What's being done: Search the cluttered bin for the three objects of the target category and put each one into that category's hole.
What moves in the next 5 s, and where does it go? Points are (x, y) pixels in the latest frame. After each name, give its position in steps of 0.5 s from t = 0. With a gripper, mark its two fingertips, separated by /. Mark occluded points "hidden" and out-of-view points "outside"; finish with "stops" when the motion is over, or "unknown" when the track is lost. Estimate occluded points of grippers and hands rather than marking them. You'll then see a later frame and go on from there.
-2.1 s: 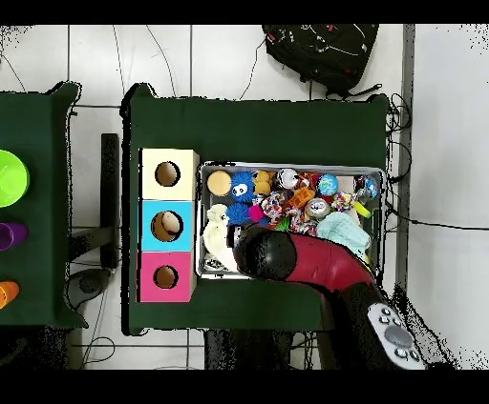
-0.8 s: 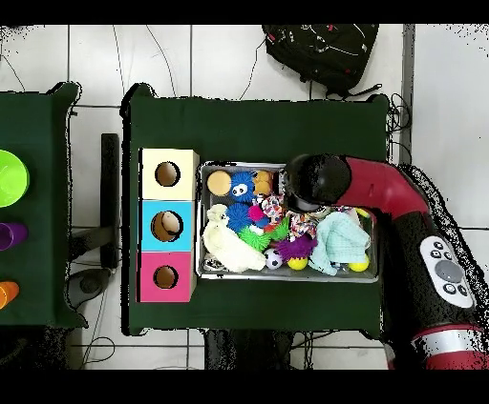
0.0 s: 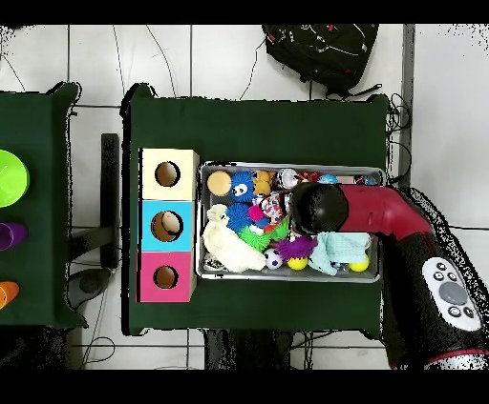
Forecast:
multicolored knotted rope toy: (274, 207) hidden (274, 207) (274, 207) (274, 207) (277, 205) (274, 204) (261, 204) (264, 202) (267, 194) (240, 186)
gripper: (289, 200)/(305, 198) (262, 204)/(277, 200) (253, 210)/(268, 206) (261, 217)/(275, 213) (265, 226)/(279, 220) (279, 219)/(293, 214) (276, 209)/(289, 203) (256, 208)/(266, 204) (269, 206)/(269, 206) (276, 201)/(276, 201) (243, 196)/(243, 196)

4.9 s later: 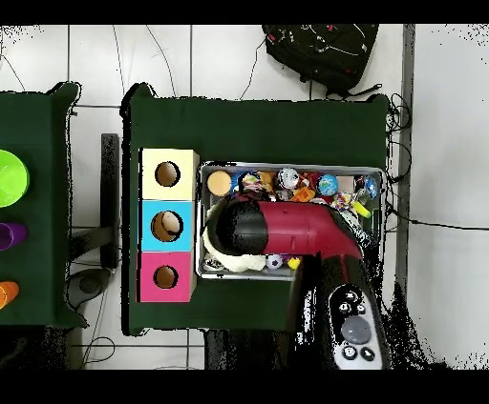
multicolored knotted rope toy: (252, 188) (193, 180) (162, 167) (161, 166) (158, 167) (162, 168) hidden hidden hidden hidden hidden
gripper: (256, 197)/(256, 197) (196, 190)/(196, 190) (164, 171)/(164, 171) (168, 172)/(168, 172) (162, 178)/(162, 178) (174, 176)/(174, 176) (174, 175)/(174, 175) (173, 176)/(173, 176) (169, 174)/(180, 176) (169, 175)/(180, 177) (182, 170)/(182, 170)

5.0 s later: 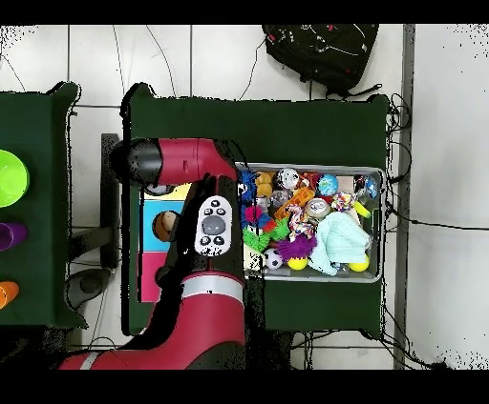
gripper: (182, 170)/(182, 170) (181, 169)/(181, 169) (174, 165)/(174, 165) (166, 163)/(166, 163) (199, 185)/(199, 185) (268, 192)/(268, 192) (290, 207)/(294, 208) (270, 221)/(285, 222) (276, 224)/(291, 226) (272, 219)/(287, 218) (284, 214)/(299, 211)

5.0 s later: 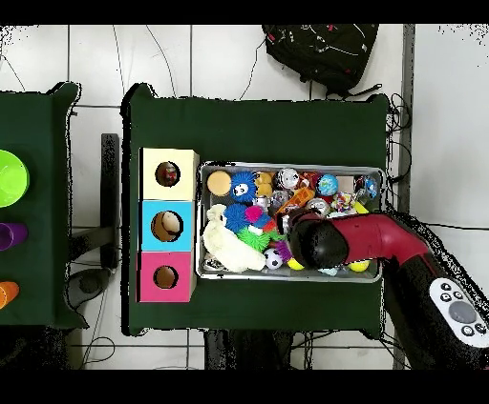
multicolored knotted rope toy: (302, 224) (302, 224) (301, 226) (293, 223) (288, 221) (282, 211) (260, 203) (190, 191) hidden (197, 176) (192, 167)
gripper: (285, 214)/(300, 211) (293, 217)/(308, 214) (305, 227)/(320, 223) (289, 230)/(303, 225) (282, 231)/(291, 228) (281, 227)/(281, 227) (261, 214)/(261, 214) (196, 206)/(196, 206) (156, 202)/(156, 202) (190, 194)/(190, 194) (192, 181)/(192, 181)

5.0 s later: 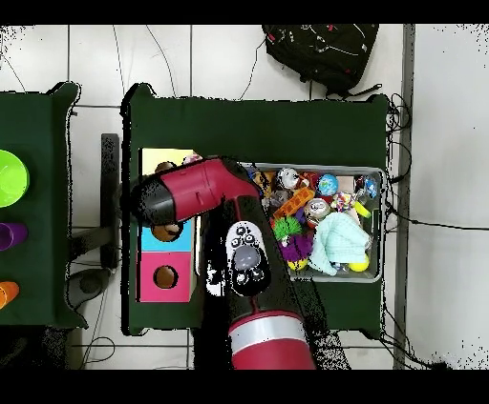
multicolored knotted rope toy: (192, 167) hidden (173, 150) (164, 157) (162, 163) (165, 167) (168, 171) (168, 171) (168, 172) hidden hidden
gripper: (190, 181)/(190, 181) (173, 174)/(173, 174) (174, 164)/(174, 164) (165, 172)/(165, 172) (164, 174)/(164, 174) (170, 178)/(170, 178) (178, 177)/(178, 177) (169, 175)/(179, 176) (168, 176)/(178, 178) (174, 179)/(174, 179) (167, 177)/(177, 178)

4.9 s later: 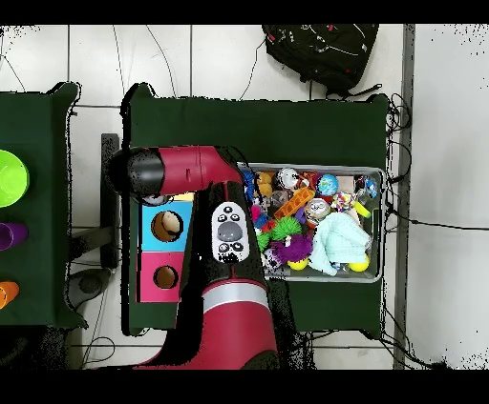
gripper: (173, 179)/(174, 179) (166, 177)/(178, 179) (171, 176)/(171, 176) (159, 173)/(175, 176) (157, 167)/(174, 170) (164, 166)/(164, 166) (161, 165)/(161, 165) (170, 171)/(170, 171) (175, 180)/(175, 180) (174, 181)/(174, 181) (168, 191)/(168, 191)

